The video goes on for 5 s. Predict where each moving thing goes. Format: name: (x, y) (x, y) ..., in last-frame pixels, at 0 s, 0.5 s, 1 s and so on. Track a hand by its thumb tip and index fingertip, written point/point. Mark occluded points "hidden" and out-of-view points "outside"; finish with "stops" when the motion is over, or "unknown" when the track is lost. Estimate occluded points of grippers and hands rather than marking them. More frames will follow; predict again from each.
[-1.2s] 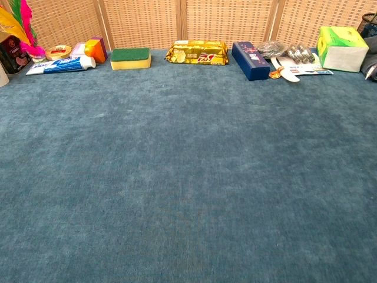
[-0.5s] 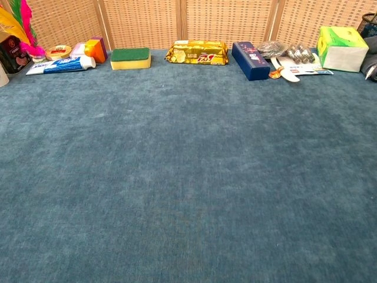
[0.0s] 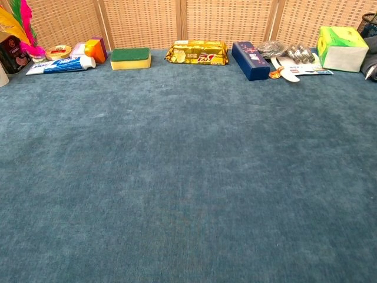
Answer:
left robot hand: outside (42, 47)/(16, 40) (128, 38)/(72, 29) (187, 27)/(134, 18) (219, 22)/(165, 15) (234, 7)/(178, 2) (244, 6)/(187, 1) (255, 0)/(197, 0) (267, 0)/(208, 0) (272, 0)/(213, 0) outside

